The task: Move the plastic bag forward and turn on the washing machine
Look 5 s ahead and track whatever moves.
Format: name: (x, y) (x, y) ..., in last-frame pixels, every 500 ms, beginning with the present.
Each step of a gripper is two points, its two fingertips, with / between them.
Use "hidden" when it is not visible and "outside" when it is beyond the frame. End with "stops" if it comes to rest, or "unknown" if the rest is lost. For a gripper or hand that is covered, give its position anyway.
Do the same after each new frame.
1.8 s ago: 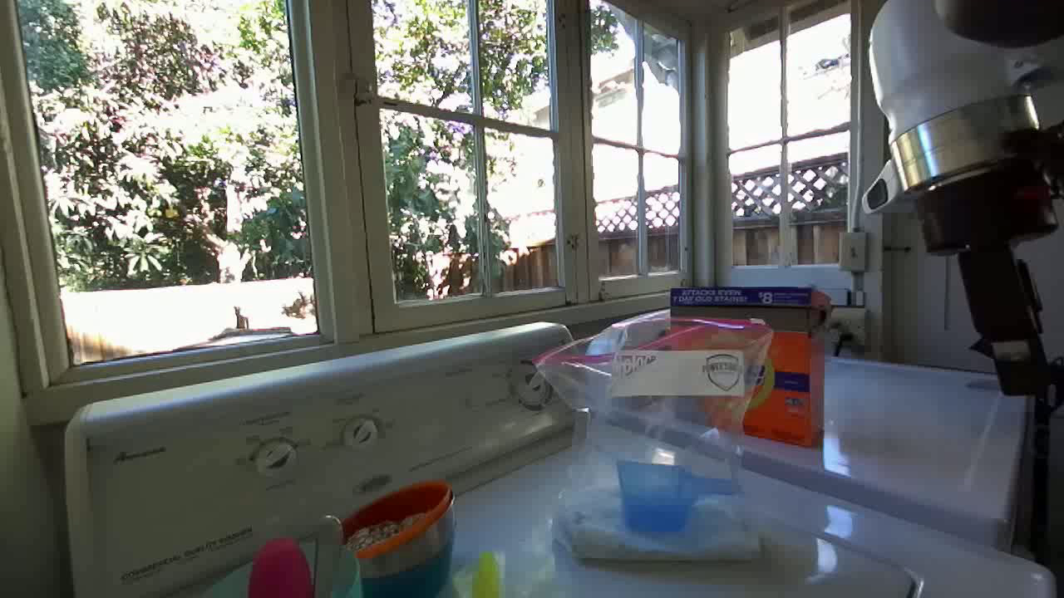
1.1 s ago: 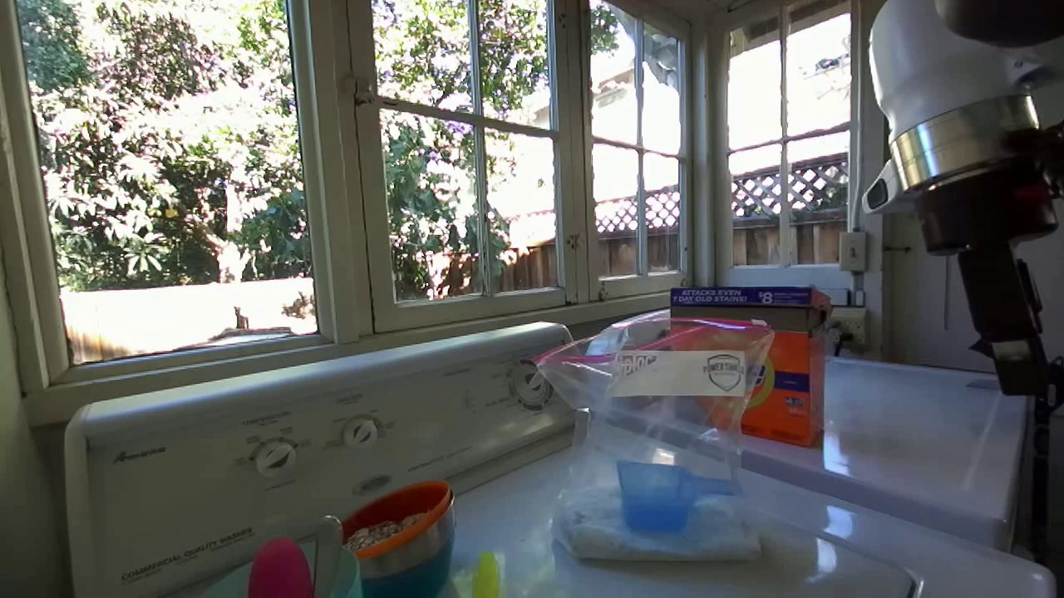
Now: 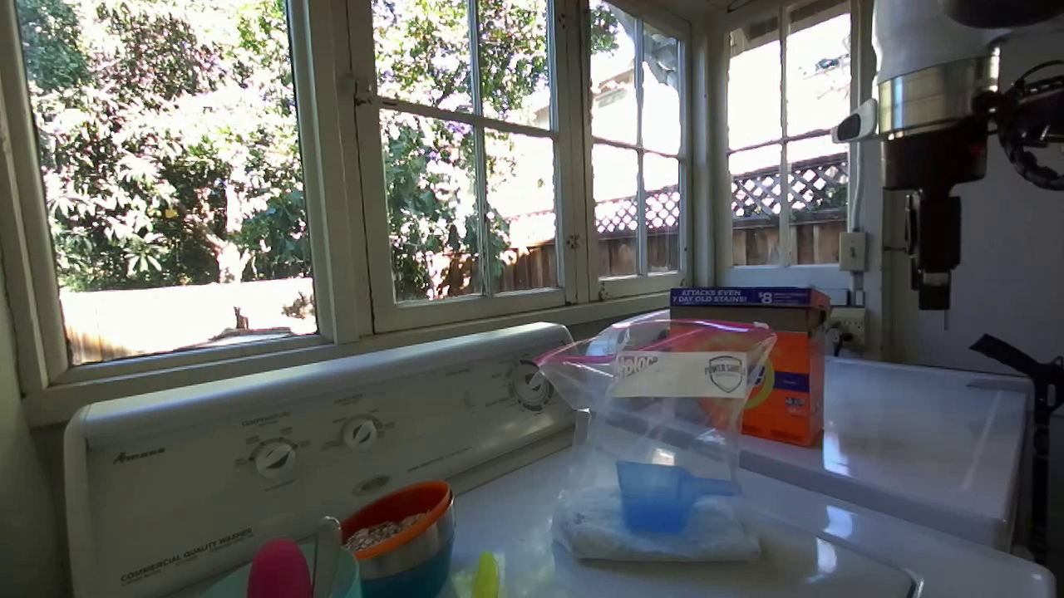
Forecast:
clear zip bag with detergent and blue scoop: (658, 439) (658, 439) (658, 439) (658, 439) (658, 439) (659, 444) (661, 444) (658, 439) (636, 386) (597, 340) (570, 353)
gripper: (927, 293)/(937, 312) (777, 246)/(797, 262) (677, 273)/(713, 287) (656, 295)/(693, 311) (626, 345)/(664, 363) (623, 392)/(657, 406) (644, 407)/(654, 412) (648, 408)/(653, 410) (626, 344)/(626, 344) (577, 296)/(578, 296) (559, 306)/(560, 306)

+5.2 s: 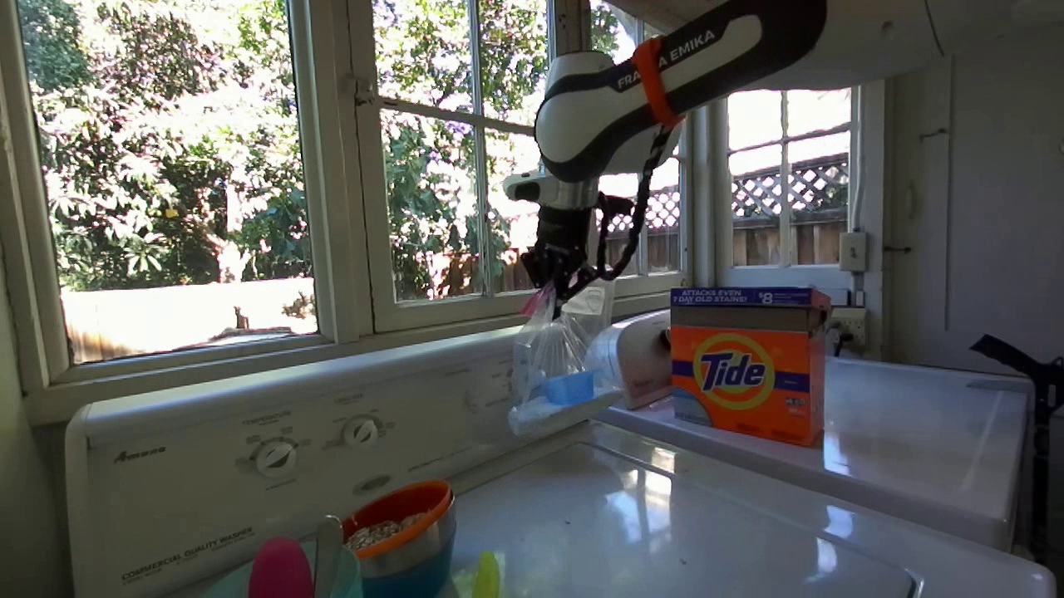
clear zip bag with detergent and blue scoop: (562, 364) (558, 390) stops
gripper: (555, 316)/(555, 316) (552, 343)/(552, 344) (548, 342)/(563, 347) (492, 277)/(532, 296) (413, 287)/(432, 323) (429, 381)/(424, 435) (476, 381)/(477, 436) (496, 368)/(509, 419) (521, 382)/(533, 411) (500, 396)/(501, 399) (498, 396)/(498, 396)

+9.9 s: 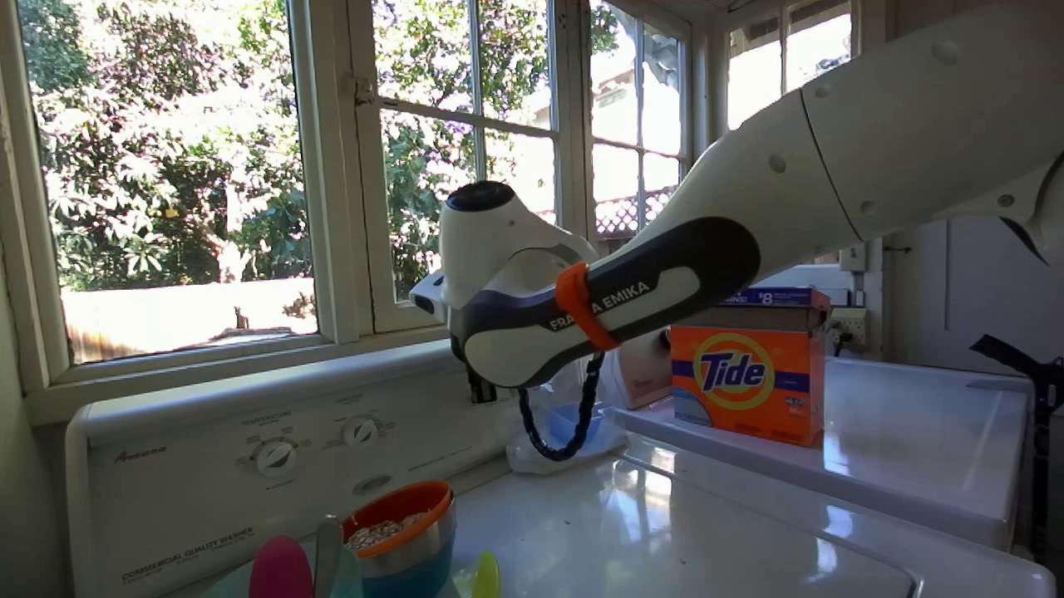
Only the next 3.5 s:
gripper: (480, 397)/(480, 398) (480, 400)/(480, 400) (478, 415)/(478, 415) (472, 416)/(472, 417) (436, 431)/(436, 432) (438, 428)/(438, 428) (475, 456)/(475, 457) (546, 480)/(546, 484)

